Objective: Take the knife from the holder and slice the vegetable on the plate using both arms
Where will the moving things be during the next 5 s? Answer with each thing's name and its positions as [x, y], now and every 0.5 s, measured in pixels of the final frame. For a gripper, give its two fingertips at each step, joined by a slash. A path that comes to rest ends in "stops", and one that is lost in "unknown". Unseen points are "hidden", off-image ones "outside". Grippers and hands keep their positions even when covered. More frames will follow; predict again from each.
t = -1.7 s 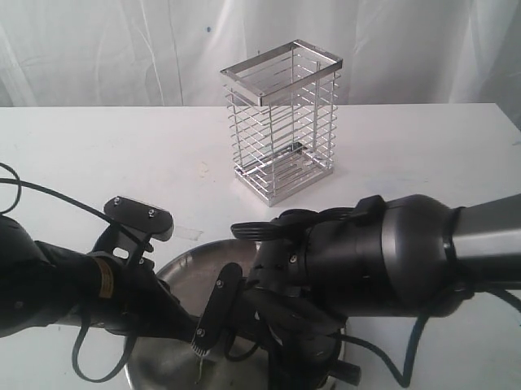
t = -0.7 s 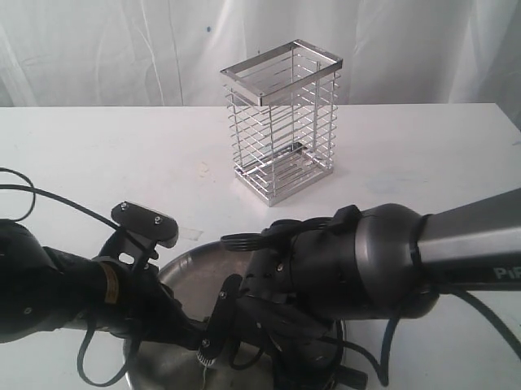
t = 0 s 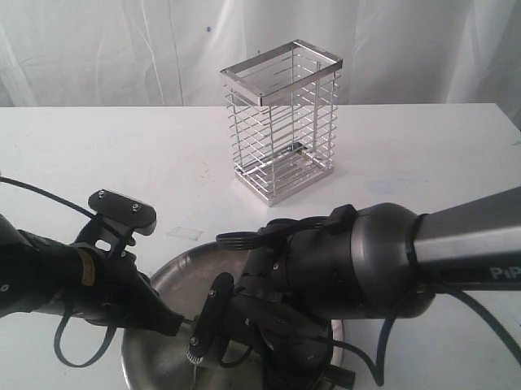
black knife: [260, 348] [260, 348] [260, 348] [260, 348] [260, 348] [260, 348] [260, 348] [260, 347] [290, 353] [308, 355] [327, 357]
green cucumber with stem: [200, 337] [200, 337] [200, 337] [200, 337] [200, 337] [200, 337] [200, 337] [200, 337] [221, 344] [226, 344] [231, 344]
round steel plate: [233, 327] [233, 327] [233, 327] [233, 327] [233, 327] [233, 327] [232, 327] [231, 328] [239, 329] [241, 329] [243, 328]
robot's left gripper: [152, 300]/[155, 301] [134, 247]/[137, 248] [48, 299]/[51, 302] [98, 154]/[100, 155] [146, 228]/[147, 228] [172, 302]/[174, 302] [178, 306]/[181, 306] [196, 325]/[198, 324] [188, 293]/[190, 294] [191, 305]/[193, 306] [185, 306]/[201, 308]
robot's right gripper: [299, 379]/[303, 362] [299, 379]/[303, 362] [298, 379]/[303, 362] [298, 379]/[302, 362] [297, 378]/[302, 362] [297, 378]/[302, 362] [297, 378]/[302, 362] [299, 380]/[303, 363] [338, 379]/[341, 362] [360, 358]/[363, 341] outside/[382, 378]

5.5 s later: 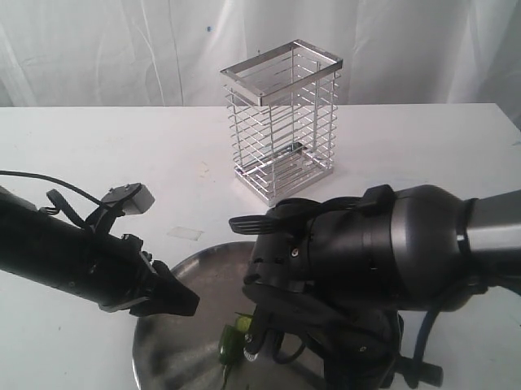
black knife: [340, 344] [340, 343] [340, 342] [352, 312] [350, 315] [340, 314] [340, 314] [341, 319] [335, 349] [326, 363] [323, 294]
green cucumber with stem: [231, 344] [231, 344] [231, 344] [231, 344] [232, 345] [232, 345] [233, 345] [221, 315] [208, 300] [227, 309] [227, 329]
robot's left gripper: [184, 306]/[201, 307] [184, 306]/[201, 307] [184, 306]/[201, 307] [184, 306]/[201, 307] [208, 330]/[240, 345] [203, 332]/[241, 349] [221, 345]/[239, 351] [208, 304]/[225, 314] [197, 295]/[215, 304] [223, 303]/[240, 312] [220, 323]/[236, 333]
robot's right gripper: [384, 380]/[388, 361] [386, 366]/[389, 348] [385, 382]/[388, 363] [398, 335]/[400, 318] [394, 352]/[398, 335] [382, 349]/[387, 333] [382, 349]/[387, 333] [382, 350]/[387, 334] [386, 388]/[391, 372] outside [359, 352]/[364, 336]

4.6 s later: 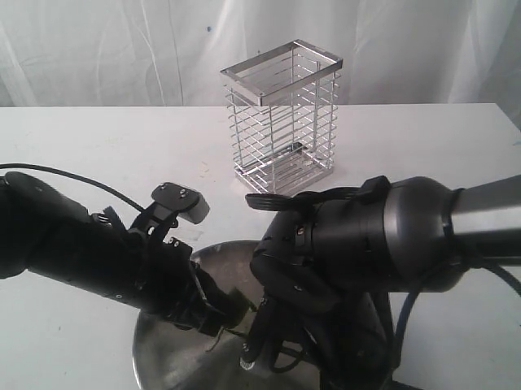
black knife: [324, 364] [323, 276] [320, 287] [327, 297] [296, 327] [265, 348] [260, 357] [257, 361] [256, 361] [252, 361] [246, 362]
green cucumber with stem: [233, 311] [225, 333] [223, 335] [209, 341] [210, 342] [211, 342] [211, 342] [211, 342] [211, 342] [208, 340] [208, 338]
robot's left gripper: [223, 307]/[240, 316] [217, 328]/[233, 339] [214, 331]/[230, 342] [194, 336]/[226, 353] [179, 288]/[211, 307] [146, 262]/[181, 275] [146, 265]/[182, 278] [148, 267]/[183, 278] [145, 274]/[181, 284] stops
robot's right gripper: outside/[381, 388] [356, 317]/[362, 302] [355, 326]/[361, 312] [354, 337]/[362, 323] [343, 374]/[351, 358] outside outside outside outside outside outside

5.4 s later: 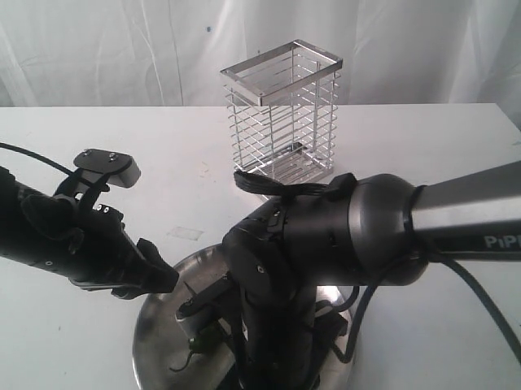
black knife: [247, 355] [246, 357] [246, 358] [246, 358] [246, 358] [247, 360] [247, 362] [247, 362] [254, 367] stops
green cucumber with stem: [208, 338] [208, 338] [208, 338] [208, 338] [208, 338] [210, 341] [212, 344] [212, 344] [222, 351] stops
round steel plate: [244, 327] [244, 327] [244, 327] [244, 327] [244, 327] [247, 330] [250, 332] [251, 332] [261, 339] stops
robot's left gripper: [145, 271]/[181, 281] [145, 271]/[182, 280] [146, 271]/[183, 280] [167, 268]/[172, 269] [197, 284]/[199, 284] [202, 324]/[205, 324] [198, 284]/[201, 284] [197, 298]/[199, 299] [202, 292]/[204, 293] [205, 296]/[207, 297] [214, 311]/[216, 312]

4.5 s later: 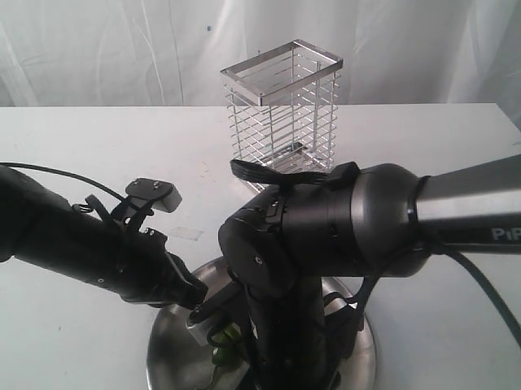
black knife: [256, 366] [256, 366] [255, 367] [251, 369] [244, 368] [243, 368] [243, 368] [243, 368] [242, 367] [242, 367] [241, 363]
green cucumber with stem: [225, 349] [225, 350] [225, 352] [221, 356] [213, 348] [210, 346] [209, 345] [209, 344] [210, 344] [211, 345] [208, 340]
round steel plate: [261, 340] [261, 340] [261, 340] [261, 340] [255, 338] [253, 337] [253, 337] [255, 337] [255, 336] [255, 336] [252, 333]
robot's left gripper: [205, 296]/[207, 297] [214, 311]/[216, 312] [222, 320]/[225, 321] [225, 325]/[227, 325] [211, 293]/[213, 294] [213, 296]/[216, 297] [165, 252]/[167, 252] [194, 322]/[196, 322] [201, 329]/[202, 330] [174, 340]/[194, 346] [149, 288]/[163, 292]

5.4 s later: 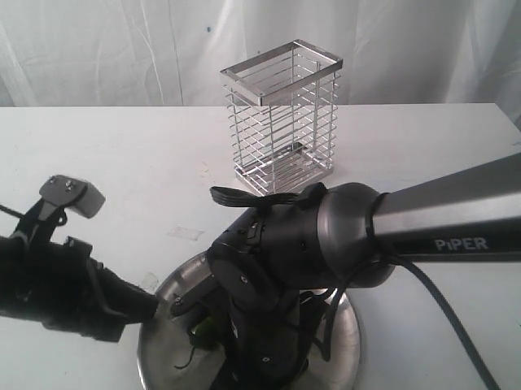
black knife: [240, 358] [235, 352] [242, 352] [248, 351] [254, 351] [290, 333] [285, 318] [271, 308] [255, 311] [243, 313] [243, 313]
green cucumber with stem: [204, 333] [199, 328] [197, 324] [195, 321] [194, 317] stops
cucumber slice: hidden hidden hidden hidden hidden [242, 305] [241, 300] [239, 293] [238, 285] [238, 279] [238, 279]
round steel plate: [248, 329] [244, 325] [244, 321] [244, 317] [243, 314] [247, 317] stops
robot's left gripper: [142, 297]/[159, 304] [135, 328]/[163, 349] [146, 331]/[173, 351] [163, 325]/[189, 344] [167, 319]/[194, 335] [166, 322]/[193, 339] [167, 305]/[211, 334] [152, 329]/[181, 350] [129, 346]/[140, 356] outside outside
robot's right gripper: outside outside outside/[261, 387] outside/[257, 382] outside [319, 379]/[328, 365] [314, 356]/[323, 343] [285, 335]/[295, 324] [239, 336]/[265, 316] [215, 216]/[215, 215] [280, 191]/[280, 191]

